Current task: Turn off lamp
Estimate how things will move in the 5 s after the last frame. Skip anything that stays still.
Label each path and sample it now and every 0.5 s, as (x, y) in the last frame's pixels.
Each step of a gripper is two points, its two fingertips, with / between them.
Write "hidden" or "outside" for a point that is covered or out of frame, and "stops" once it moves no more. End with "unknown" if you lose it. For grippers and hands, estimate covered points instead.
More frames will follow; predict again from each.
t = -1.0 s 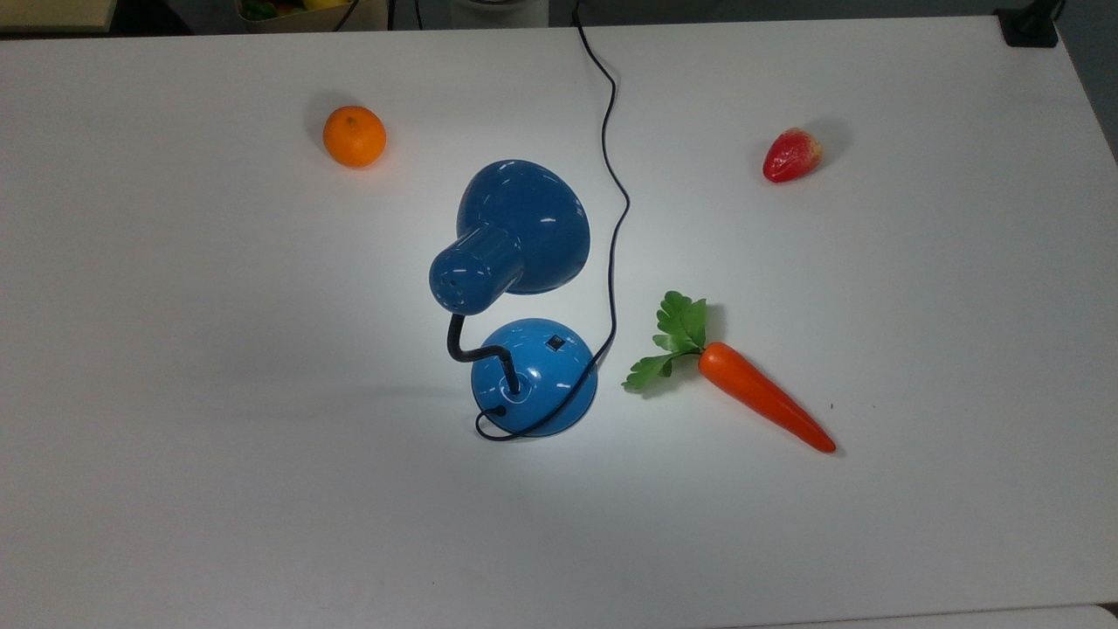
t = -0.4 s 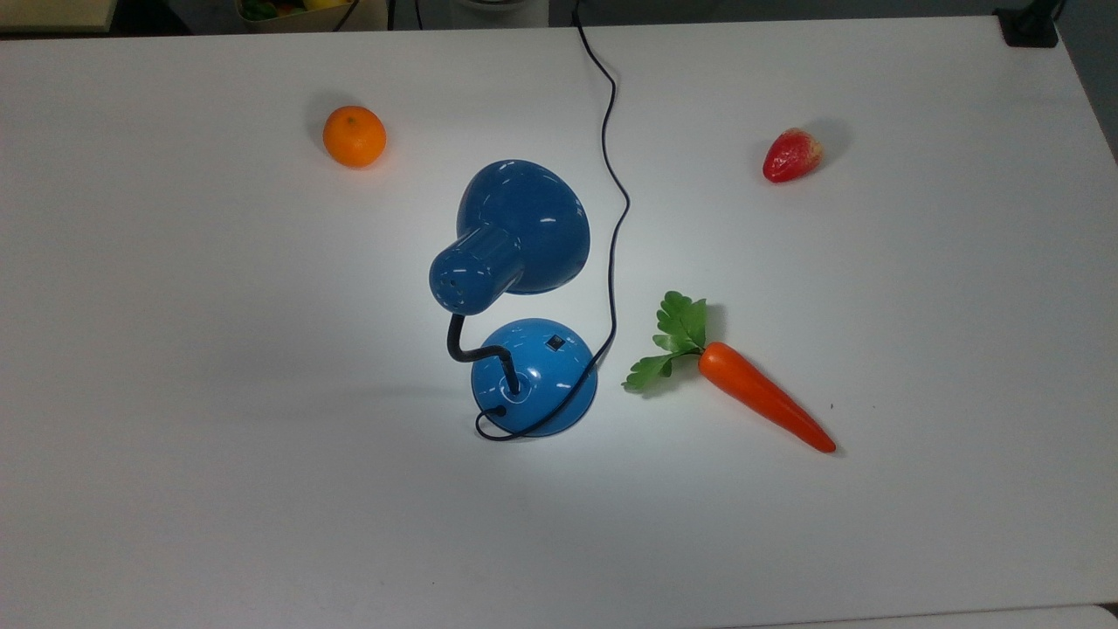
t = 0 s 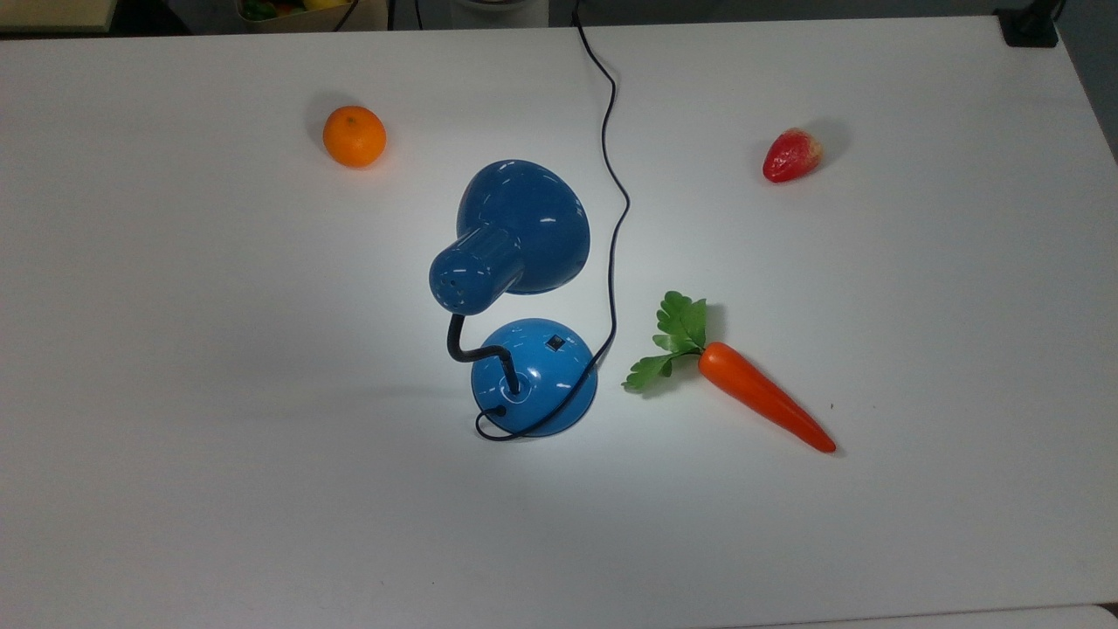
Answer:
black robot gripper: outside (386, 72)/(416, 75) (466, 158)/(479, 159) (518, 206)/(529, 206) (538, 269)/(548, 270) (543, 321)/(552, 322) (545, 348)/(553, 352) (545, 349)/(554, 352) (550, 347)/(559, 350) (554, 344)/(563, 348) (551, 335)/(562, 341)

